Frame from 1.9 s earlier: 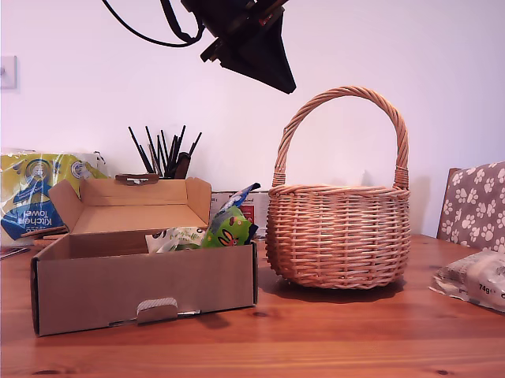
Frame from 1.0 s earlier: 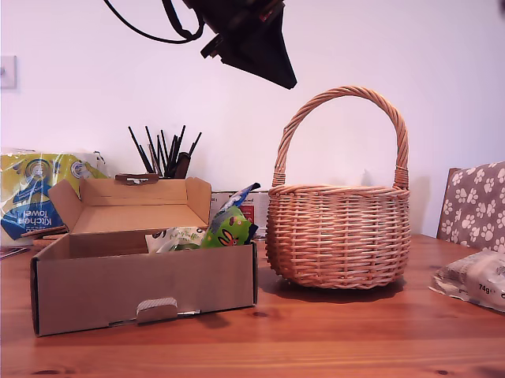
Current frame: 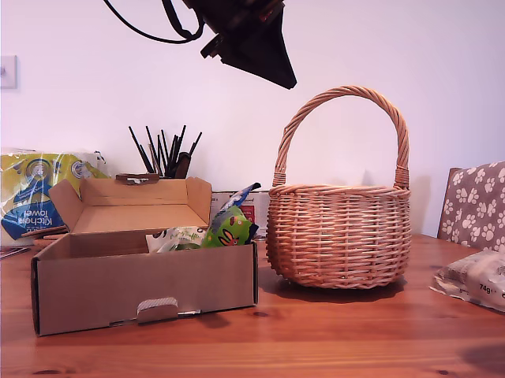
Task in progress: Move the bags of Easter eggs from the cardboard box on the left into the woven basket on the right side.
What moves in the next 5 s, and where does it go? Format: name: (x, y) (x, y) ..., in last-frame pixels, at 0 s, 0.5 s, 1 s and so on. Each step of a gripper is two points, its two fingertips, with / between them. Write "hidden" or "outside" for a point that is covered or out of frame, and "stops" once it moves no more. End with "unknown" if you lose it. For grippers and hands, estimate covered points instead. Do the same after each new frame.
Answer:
white 74g bag of eggs: (478, 280) (478, 280) (478, 280) (479, 282) (480, 283) (482, 237) (471, 103) (398, 65) (356, 108) hidden hidden
robot's left gripper: (293, 85)/(294, 85) (274, 106)/(280, 103) (256, 76)/(267, 67) (255, 77)/(265, 68) (256, 74)/(265, 65) (254, 64)/(264, 54) (258, 61)/(267, 52) (261, 58)/(271, 49) (257, 61)/(267, 52) outside outside
robot's right gripper: outside outside outside (486, 261)/outside (491, 311)/outside outside (480, 107)/(495, 108) (384, 42)/(396, 43) (335, 127)/(344, 128) (323, 141)/(333, 142) (307, 146)/(332, 149)

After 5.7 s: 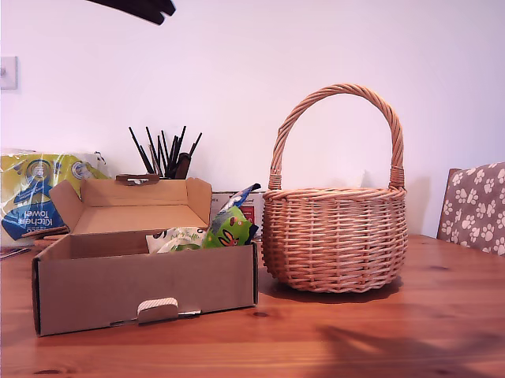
green and blue bag of eggs: (229, 228) (229, 228) (229, 228) (229, 228) (218, 230) (197, 225) (211, 198) (263, 157) (315, 115) (317, 154) (318, 164)
robot's left gripper: (162, 23)/(171, 16) (184, 36)/(192, 30) (212, 118)/(249, 103) (203, 182)/(255, 177) (189, 222)/(241, 223) (181, 226)/(196, 226) (189, 192)/(193, 192) (263, 75)/(266, 74) (311, 120)/(313, 119) (314, 161)/(320, 160) (310, 153)/(333, 148)

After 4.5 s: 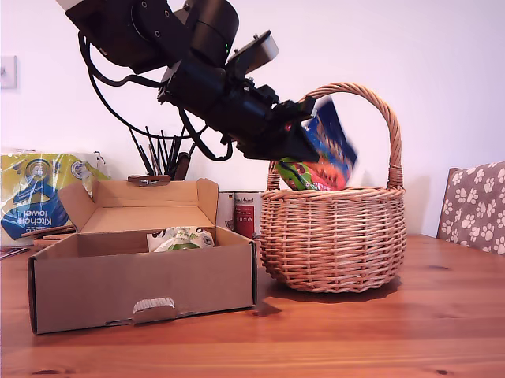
green and blue bag of eggs: (317, 154) (318, 164) (304, 175) (300, 178) stops
white and green truffle egg bag: (180, 252) (180, 252) (180, 252) (180, 252) (180, 252) (180, 252) (180, 252) (174, 234) (167, 217) (264, 113) (313, 128)
robot's left gripper: (314, 161)/(320, 160) (310, 153)/(333, 148) (286, 72)/(287, 71) (194, 87)/(194, 87) (176, 138)/(194, 145) (167, 225)/(186, 241) (176, 242)/(195, 257) (180, 253)/(183, 256) (176, 215)/(177, 215) (253, 99)/(254, 99) (306, 105)/(307, 105)

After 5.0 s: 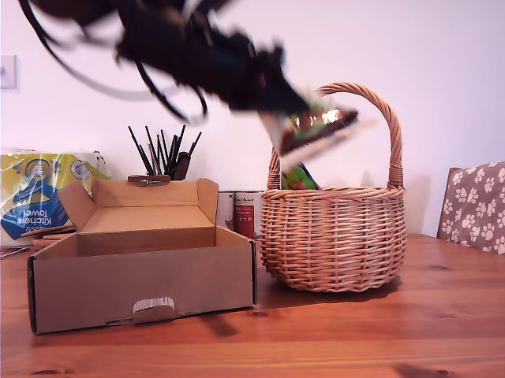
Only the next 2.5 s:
green and blue bag of eggs: (300, 178) (300, 181) (295, 190) stops
white and green truffle egg bag: (313, 128) (343, 163) (342, 192) stops
robot's left gripper: (306, 105)/(307, 105) (337, 146)/(338, 146) (332, 185)/(337, 185) (309, 120)/(332, 113) (250, 93)/(254, 91) (111, 68)/(114, 68)
robot's right gripper: outside outside outside outside outside (401, 40)/(402, 40)

